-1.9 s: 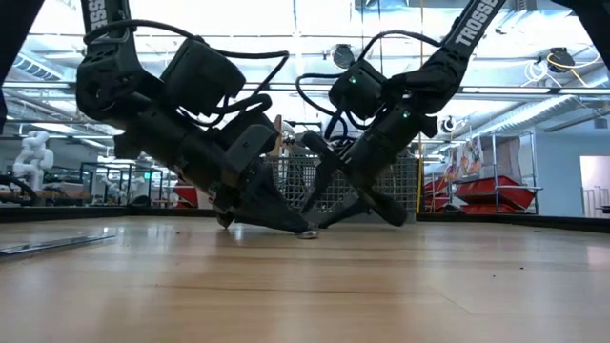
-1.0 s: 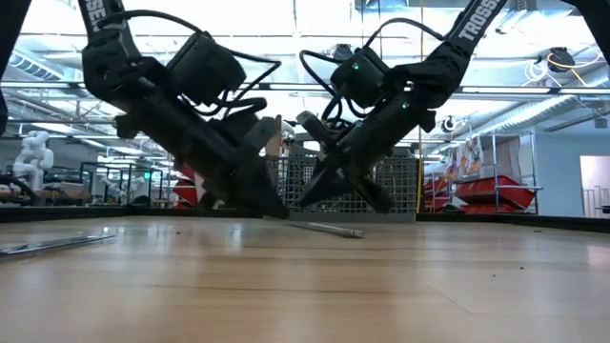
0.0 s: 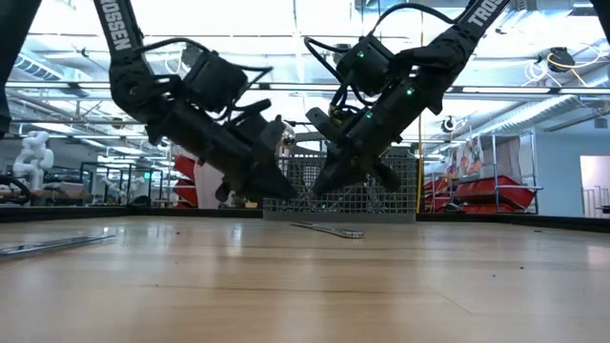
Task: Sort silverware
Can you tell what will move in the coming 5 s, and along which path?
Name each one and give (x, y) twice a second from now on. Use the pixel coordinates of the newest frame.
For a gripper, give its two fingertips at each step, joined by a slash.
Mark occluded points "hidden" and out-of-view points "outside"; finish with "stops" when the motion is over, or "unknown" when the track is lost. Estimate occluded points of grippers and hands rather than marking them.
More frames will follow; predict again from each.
silver table knife: (323, 229) (323, 227) (324, 228) (324, 229) (325, 229) (325, 230) (323, 229) (322, 229) (332, 228) (339, 228) (339, 229)
robot's left gripper: (293, 196)/(296, 193) (298, 235)/(299, 235) (295, 245)/(295, 245) (296, 244)/(296, 244) (297, 242)/(297, 242) (301, 239)/(301, 239) (304, 188)/(305, 188) (307, 218)/(307, 218) (303, 238)/(303, 238) stops
robot's right gripper: (315, 190)/(316, 190) (317, 193)/(318, 194) (320, 199)/(332, 209) (315, 212)/(337, 229) (320, 237)/(341, 250) (345, 258)/(348, 259) (347, 254)/(347, 254) (345, 251)/(345, 251) (342, 237)/(343, 237) (342, 215)/(358, 224) (348, 253)/(366, 256)

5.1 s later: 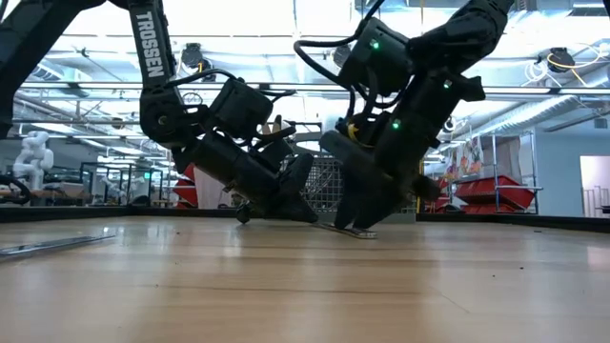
silver table knife: (339, 229) (336, 229) (357, 228) (364, 228) (367, 228) stops
robot's left gripper: (307, 236)/(307, 236) (318, 205)/(318, 205) (305, 147)/(306, 146) (305, 159)/(306, 159) (312, 148)/(312, 147) (304, 154)/(305, 152) (300, 152)/(301, 150) (299, 154)/(299, 152) (299, 155)/(299, 153) (299, 156)/(299, 154) (290, 170)/(291, 165)
robot's right gripper: (354, 256)/(370, 257) (374, 251)/(374, 251) (388, 230)/(389, 230) (387, 202)/(387, 202) (428, 192)/(428, 192) (454, 219)/(454, 219) (452, 223)/(452, 223) (455, 229)/(455, 229) (423, 196)/(423, 196) (433, 229)/(433, 229) (449, 243)/(449, 243)

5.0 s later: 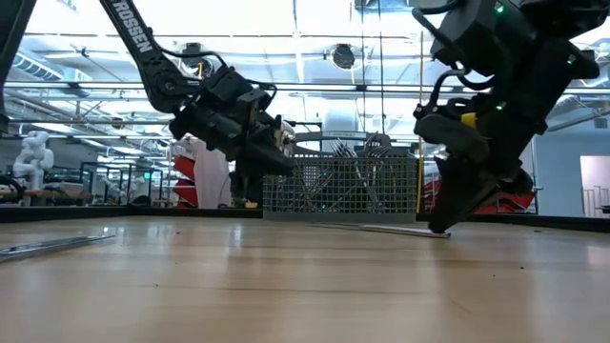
robot's left gripper: (290, 170)/(291, 165) (291, 221)/(305, 197) (302, 215)/(316, 190) (302, 215)/(317, 190) (303, 213)/(317, 189) (303, 230)/(319, 206) (295, 239)/(312, 219) (298, 236)/(314, 214) (300, 229)/(303, 224) (297, 229)/(299, 227) (264, 237)/(277, 217)
robot's right gripper: (449, 243)/(449, 243) (473, 258)/(473, 258) (458, 200)/(458, 200) (464, 225)/(464, 225) (461, 233)/(461, 233) stops

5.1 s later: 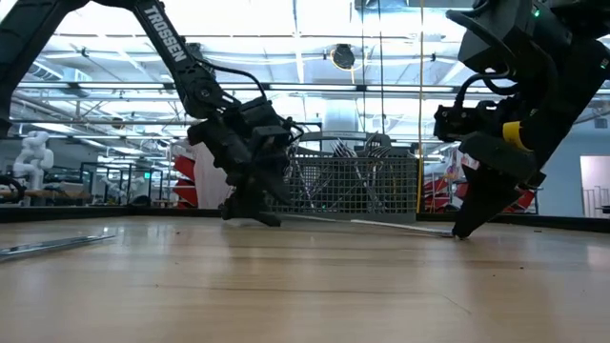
silver table knife: (361, 222) (358, 226) (357, 227) (352, 230) (339, 232) (328, 233) (330, 233) (330, 233) (336, 233) (346, 232) (354, 231)
robot's left gripper: (263, 237)/(277, 216) (245, 234)/(258, 205) (254, 236)/(265, 208) (263, 229)/(266, 220) (242, 232)/(247, 220) (237, 207)/(247, 182) (231, 138)/(240, 112) (223, 137)/(233, 112) (219, 145)/(230, 124) (223, 150)/(237, 134) (255, 150)/(268, 132)
robot's right gripper: (462, 237)/(462, 237) (460, 237)/(460, 237) (460, 237)/(460, 237) (459, 236)/(459, 236) (456, 235)/(456, 235) (428, 217)/(428, 217) (360, 190)/(360, 190) (313, 232)/(313, 232) (309, 234)/(309, 234) (307, 192)/(307, 192) (391, 205)/(391, 205)

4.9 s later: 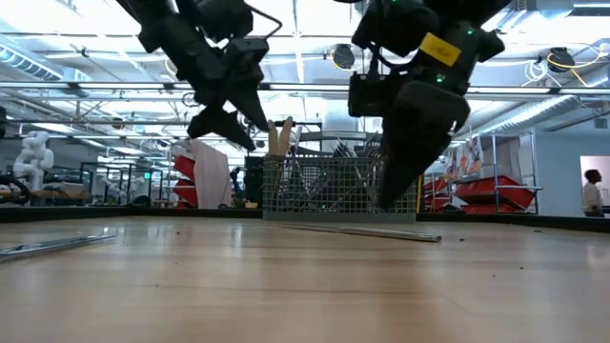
silver table knife: (354, 231) (354, 231) (354, 231) (353, 231) (352, 231) (354, 231) (358, 231) (366, 231) (371, 231) (376, 231) (379, 232)
robot's left gripper: (253, 146)/(266, 129) (267, 145)/(279, 124) (274, 141)/(285, 120) (274, 142)/(285, 121) (265, 222)/(282, 208) (276, 233)/(294, 218) (282, 245)/(296, 229) (284, 241)/(284, 240) (287, 230)/(287, 230) stops
robot's right gripper: (380, 203)/(380, 203) (426, 213)/(426, 213) (428, 204)/(428, 204) (423, 230)/(423, 230) (442, 250)/(442, 250) (442, 251)/(442, 251) (444, 252)/(444, 252) (447, 253)/(447, 253) (434, 240)/(434, 240) (387, 178)/(388, 179) (381, 221)/(383, 220)

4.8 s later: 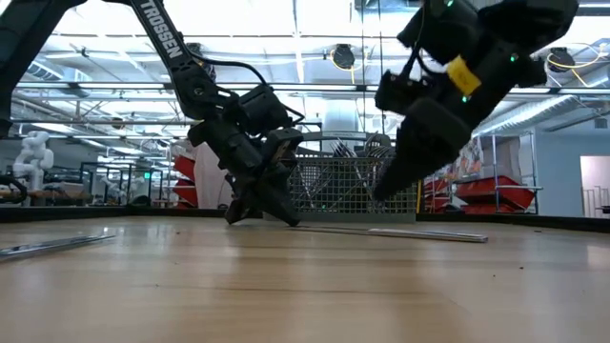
silver table knife: (379, 232) (379, 232) (379, 232) (372, 229) (367, 228) (367, 228) (366, 227) (366, 227) (365, 227) (369, 227) (374, 227)
robot's left gripper: (290, 229)/(290, 229) (291, 229)/(292, 228) (287, 213)/(289, 210) (280, 211)/(291, 196) (272, 216)/(283, 201) (273, 214)/(283, 199) (273, 215)/(283, 199) (273, 217)/(284, 203) (272, 217)/(283, 203) (279, 196)/(289, 180) (276, 196)/(286, 181)
robot's right gripper: (374, 192)/(376, 194) (396, 260)/(399, 257) (396, 246)/(396, 246) (383, 211)/(384, 211) (381, 203)/(382, 203) (437, 191)/(437, 191) (443, 218)/(442, 217) (442, 254)/(441, 249) (435, 253)/(434, 253) (432, 249)/(432, 249) (426, 217)/(426, 217)

